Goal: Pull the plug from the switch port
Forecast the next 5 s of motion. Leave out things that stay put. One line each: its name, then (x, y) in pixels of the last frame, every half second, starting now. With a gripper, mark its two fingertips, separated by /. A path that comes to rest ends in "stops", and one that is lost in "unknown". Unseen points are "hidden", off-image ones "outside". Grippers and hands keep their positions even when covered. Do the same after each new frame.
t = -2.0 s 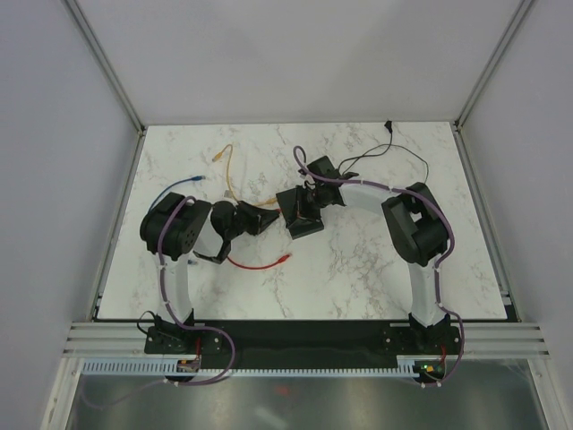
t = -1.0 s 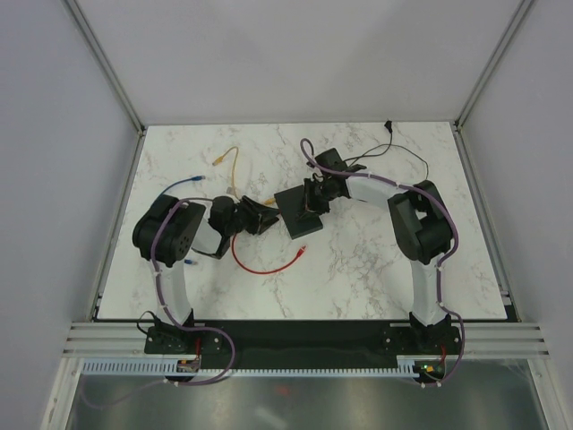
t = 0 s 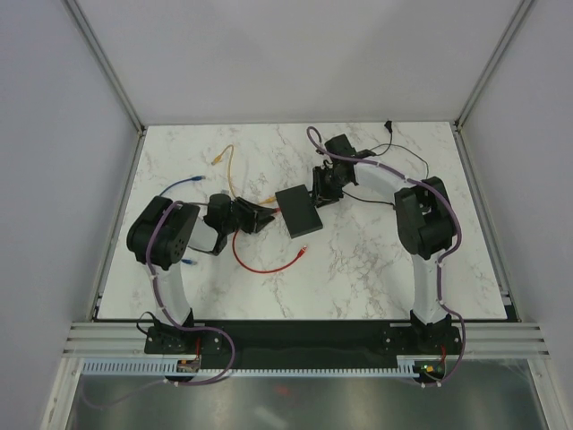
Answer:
red ethernet cable: (258, 246) (260, 244) (262, 241) (263, 238) (265, 235) (266, 231) (266, 232) (266, 232) (267, 234) stops
yellow ethernet cable: (235, 179) (239, 173) (243, 167) (246, 164) (249, 161) (251, 158) (255, 158) (257, 158) (258, 159) (262, 160) (266, 161)
robot's left gripper: (273, 216)/(275, 210) (276, 211)/(277, 205) (277, 210)/(279, 204) (278, 207)/(279, 201) (282, 204)/(283, 196) (282, 203)/(283, 200) (282, 202)/(282, 200) (285, 204)/(285, 202) stops
robot's right gripper: (311, 205)/(317, 206) (312, 217)/(314, 217) (311, 217)/(313, 218) (311, 217)/(312, 218) (310, 218)/(312, 219) (310, 218)/(311, 219) (304, 217)/(309, 217) (292, 203)/(295, 203) (281, 195)/(281, 195) (290, 202)/(290, 202) (292, 208)/(292, 208)

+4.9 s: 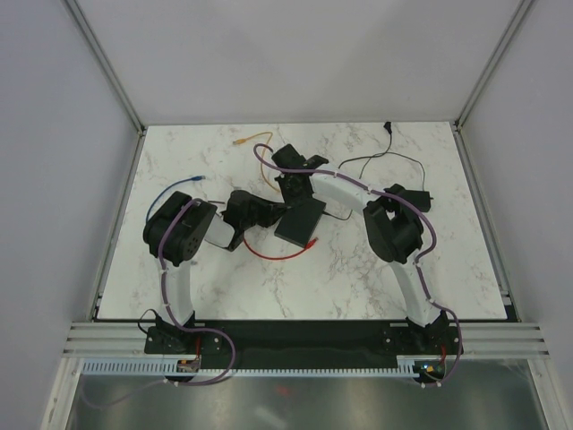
red ethernet cable: (268, 236) (267, 239) (263, 240) (244, 223) (211, 205) (192, 207) (181, 213) stops
yellow ethernet cable: (264, 160) (271, 161) (287, 163) (295, 164) (295, 164) (295, 164) (295, 164) (295, 164) (295, 164) (293, 164) (280, 164)
robot's left gripper: (286, 207)/(287, 205) (285, 207)/(285, 205) (280, 205)/(280, 204) (271, 201)/(271, 200) (260, 184)/(260, 184) (233, 198)/(234, 197) (217, 206)/(218, 205) (214, 207)/(222, 201) (264, 192)/(264, 192) (289, 216)/(289, 216) (298, 233)/(298, 233)
robot's right gripper: (292, 209)/(292, 209) (282, 193)/(282, 193) (298, 210)/(298, 210) (293, 201)/(296, 200) (300, 205)/(305, 203) (310, 201)/(315, 200) (318, 216)/(324, 214) (332, 220)/(342, 220) (335, 218)/(348, 224) (330, 217)/(340, 222) (321, 207)/(328, 212)

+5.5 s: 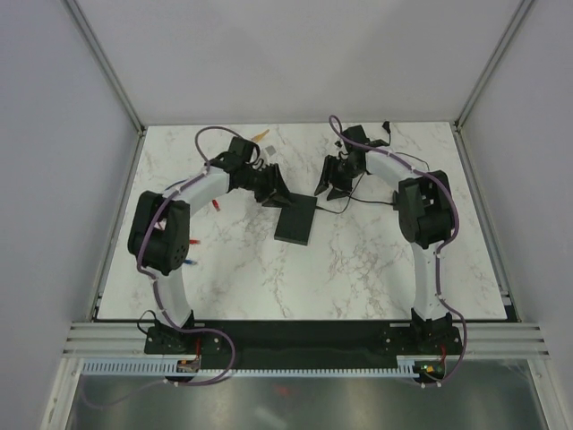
robot's left gripper: (290, 206)/(295, 202) (281, 196)/(284, 192) (278, 203)/(283, 192) (276, 203)/(280, 193) (280, 200)/(283, 191) (283, 200)/(285, 194) (284, 199)/(285, 194) stops
robot's right gripper: (315, 194)/(326, 199) (278, 171)/(288, 174) (286, 191)/(291, 194) (288, 187)/(289, 188) (291, 193)/(291, 193) (290, 193)/(291, 193) (290, 193)/(290, 193) (294, 196)/(295, 196) (296, 208)/(296, 208) (279, 214)/(279, 214) (290, 218)/(290, 218)

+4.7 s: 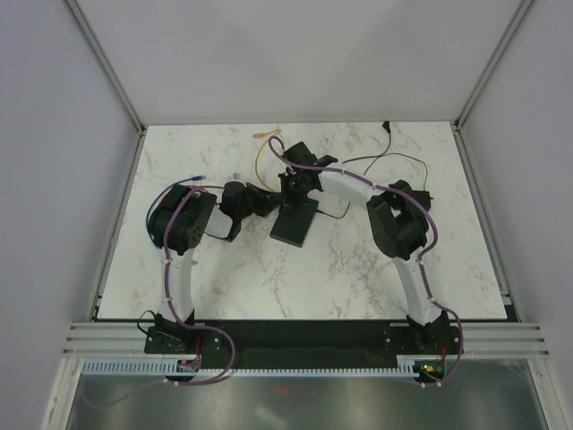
black network switch: (294, 221) (293, 221) (293, 221) (303, 216) (301, 215) (300, 217) (304, 216) (310, 218) stops
yellow ethernet cable: (263, 160) (261, 160) (260, 162) (254, 167) (249, 169) (247, 170) (248, 168) (245, 157) (221, 157) (202, 177) (197, 197)
robot's left gripper: (284, 196)/(284, 196) (282, 195)/(282, 195) (281, 196)/(281, 196) (281, 198)/(281, 198) (277, 199)/(277, 199) (276, 200)/(276, 200) (276, 200)/(276, 200) (272, 197)/(272, 197) (238, 183)/(238, 183) (207, 216)/(207, 216) (206, 233)/(207, 224)
robot's right gripper: (281, 213)/(281, 213) (288, 218)/(288, 218) (272, 215)/(272, 215) (284, 219)/(284, 219) (303, 202)/(303, 202) (284, 210)/(284, 210) (289, 209)/(289, 209) (295, 207)/(295, 207) (312, 209)/(312, 209) stops

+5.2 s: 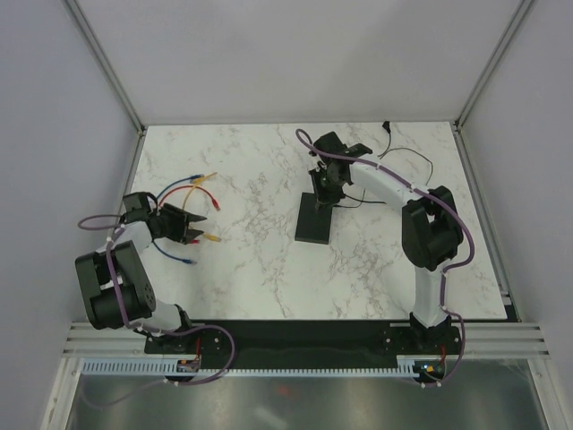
black network switch: (314, 219) (314, 219) (314, 219) (314, 219) (314, 219) (314, 219) (314, 219) (314, 219) (314, 218) (313, 216) (300, 215)
yellow ethernet cable: (195, 207) (223, 204) (244, 203) (245, 204) (244, 204) (239, 203) (223, 185) (193, 199) (184, 209) stops
robot's left gripper: (202, 230)/(204, 219) (225, 222)/(229, 216) (240, 196)/(246, 192) (264, 209)/(276, 208) (262, 219)/(268, 220) (262, 221)/(262, 221) (247, 165)/(247, 165) (209, 177)/(209, 177) (192, 194)/(201, 179) (232, 202)/(249, 190) (246, 201)/(258, 194)
robot's right gripper: (318, 210)/(320, 210) (334, 212)/(346, 213) (323, 214)/(334, 216) (321, 216)/(332, 218) (321, 216)/(331, 218) (321, 217)/(332, 219) (321, 223)/(331, 225) (320, 224)/(330, 225) (321, 223)/(331, 224) (318, 217)/(329, 219) (302, 215)/(313, 215)

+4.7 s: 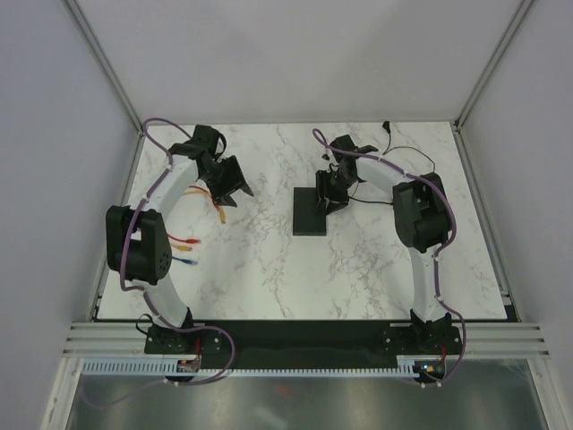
black network switch: (310, 211) (291, 218) stops
robot's left gripper: (238, 204)/(252, 194) (265, 199)/(274, 194) (288, 207)/(290, 206) (283, 210)/(286, 209) (280, 210)/(284, 209) (279, 211)/(284, 210) stops
robot's right gripper: (314, 211)/(325, 213) (294, 220)/(306, 220) (316, 185)/(324, 191) (314, 197)/(317, 203) (309, 200)/(312, 205) (310, 205)/(312, 210) (309, 205)/(312, 210) stops

